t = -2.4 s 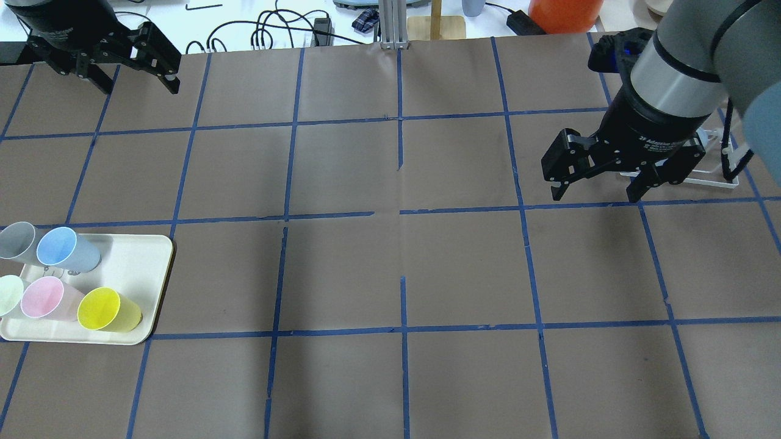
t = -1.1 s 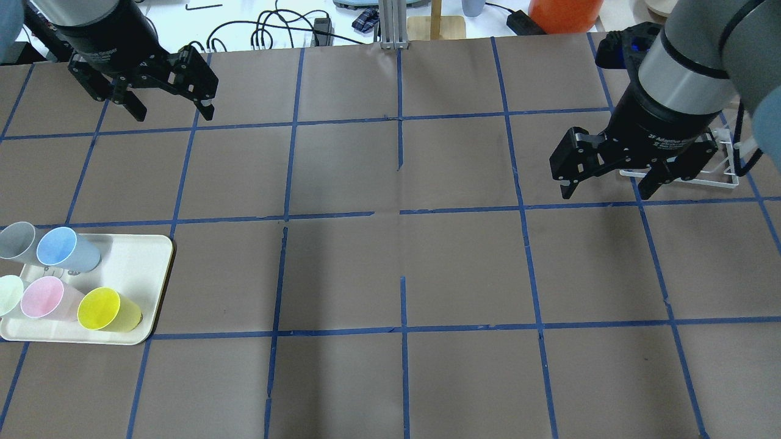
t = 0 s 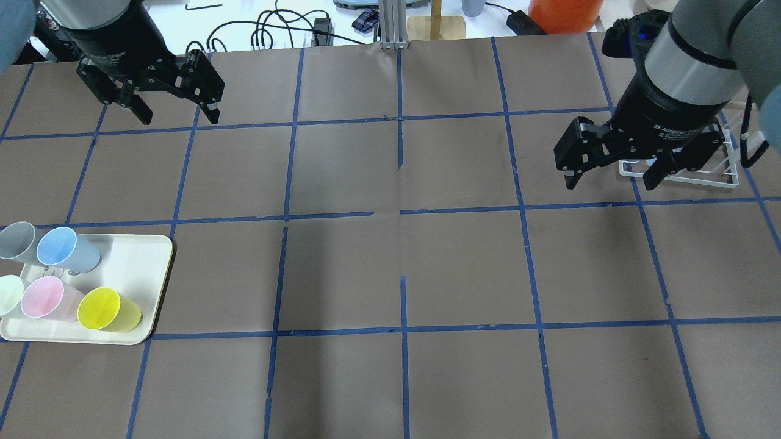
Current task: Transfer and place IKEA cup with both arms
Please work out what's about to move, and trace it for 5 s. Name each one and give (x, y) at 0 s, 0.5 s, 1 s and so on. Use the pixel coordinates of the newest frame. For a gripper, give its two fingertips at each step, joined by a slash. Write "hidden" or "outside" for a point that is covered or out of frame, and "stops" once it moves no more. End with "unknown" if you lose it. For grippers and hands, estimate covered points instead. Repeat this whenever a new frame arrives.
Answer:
robot's right gripper: (572, 182)/(644, 183) (571, 182)/(643, 183) (584, 174)/(657, 178) (615, 159)/(686, 164) (675, 143)/(740, 144) (684, 137)/(740, 131) (678, 138)/(730, 133) (672, 144)/(722, 139) (666, 148)/(715, 144) (665, 147)/(713, 143) (662, 143)/(710, 140)

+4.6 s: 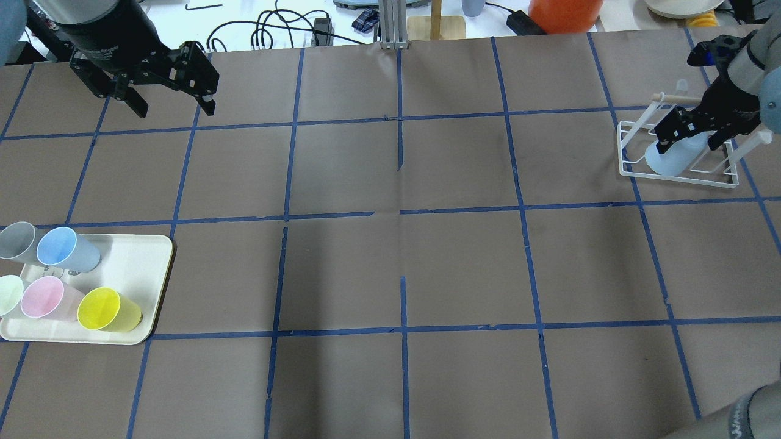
light blue cup: (676, 152) (676, 152) (676, 152) (676, 152) (676, 152) (676, 152) (678, 151) (690, 141) (698, 132) (681, 125) (599, 111)
robot's left gripper: (148, 112)/(209, 110) (147, 112)/(209, 110) (148, 112)/(209, 110) (148, 113)/(209, 110) (148, 112)/(209, 110) (147, 112)/(209, 110) (147, 112)/(209, 110) (146, 111)/(208, 108) (145, 104)/(207, 101) (146, 93)/(207, 82) (141, 84)/(201, 71)
robot's right gripper: (664, 146)/(713, 143) (661, 142)/(709, 139) (660, 143)/(708, 139) (659, 148)/(706, 145) (660, 144)/(706, 141) (663, 142)/(704, 139) (668, 141)/(703, 138) (679, 130)/(716, 128) (696, 121)/(735, 118) (705, 114)/(747, 112) (590, 97)/(620, 107)

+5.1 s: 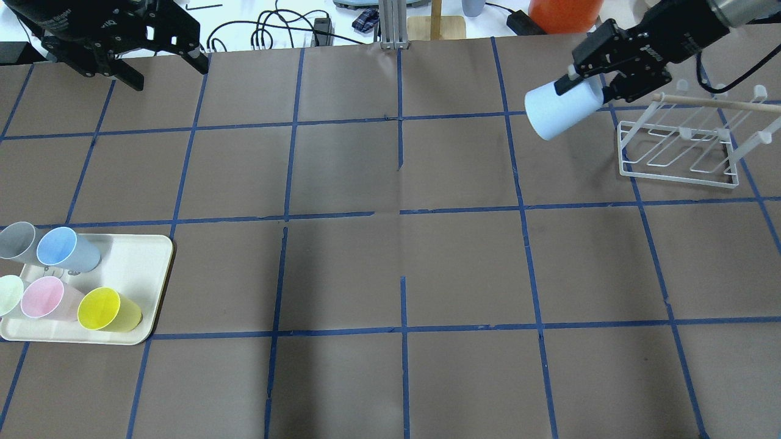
light blue cup: (564, 106) (448, 77) (373, 60) (351, 49) (343, 47) stops
robot's left gripper: (145, 84)/(204, 67) (181, 78)/(212, 31) (222, 63)/(238, 20) (254, 42)/(273, 15) (276, 59)/(300, 43) (270, 46)/(295, 38) (266, 22)/(291, 16) (278, 27)/(302, 17) (312, 50)/(338, 45) (318, 48)/(347, 46) (325, 42)/(347, 42)
robot's right gripper: (554, 88)/(580, 104) (446, 47)/(461, 89) (379, 33)/(387, 87) (358, 20)/(363, 78) stops

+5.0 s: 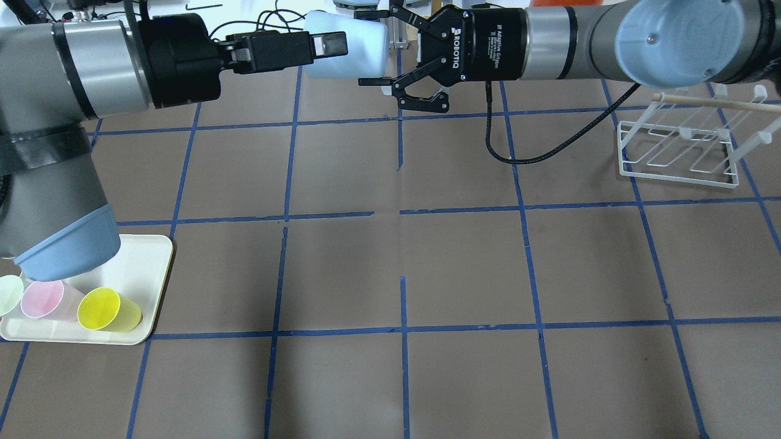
light blue cup: (345, 46) (347, 46) (348, 47) (343, 48) (330, 49) (317, 50) (274, 75) (195, 129) (116, 184) (86, 225) (100, 238)
robot's left gripper: (325, 42)/(347, 42) (330, 33)/(342, 33) (333, 31)/(339, 31) (333, 30)/(337, 30) (333, 28)/(335, 28) (326, 28)/(328, 28) (290, 51)/(291, 51) (184, 90)/(185, 89) (116, 169)/(118, 169) (96, 222)/(98, 222) (114, 231)/(115, 231)
robot's right gripper: (354, 19)/(358, 78) (354, 19)/(358, 78) (354, 19)/(358, 78) (354, 20)/(358, 78) (358, 6)/(362, 81) outside/(373, 80) (441, 27)/(452, 100) (494, 95)/(534, 149) (566, 129)/(626, 167) (550, 139)/(616, 159) (538, 149)/(603, 159)

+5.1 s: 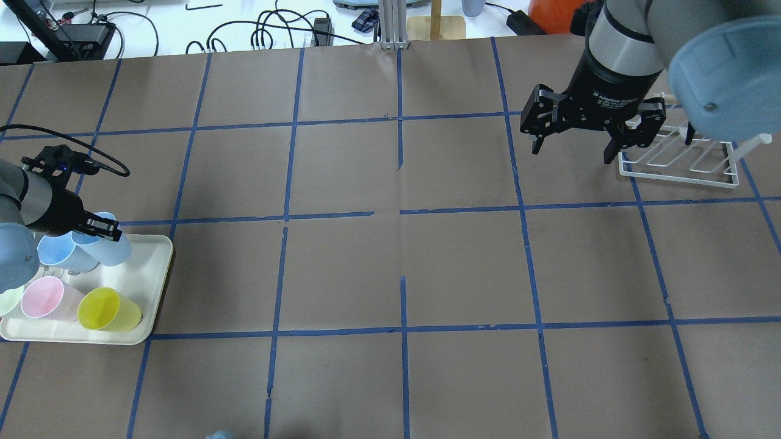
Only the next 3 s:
light blue cup: (104, 241) (116, 252) (122, 256) stops
robot's left gripper: (117, 233)/(119, 234) (123, 239)/(126, 239) (100, 224)/(127, 228) (91, 154)/(140, 147) (159, 123)/(224, 125) (149, 138)/(213, 136) (138, 128)/(202, 124)
robot's right gripper: (539, 148)/(604, 157) (540, 144)/(606, 153) (542, 139)/(608, 148) (546, 146)/(612, 154) (546, 151)/(614, 160) (549, 150)/(617, 158) (551, 144)/(620, 153)

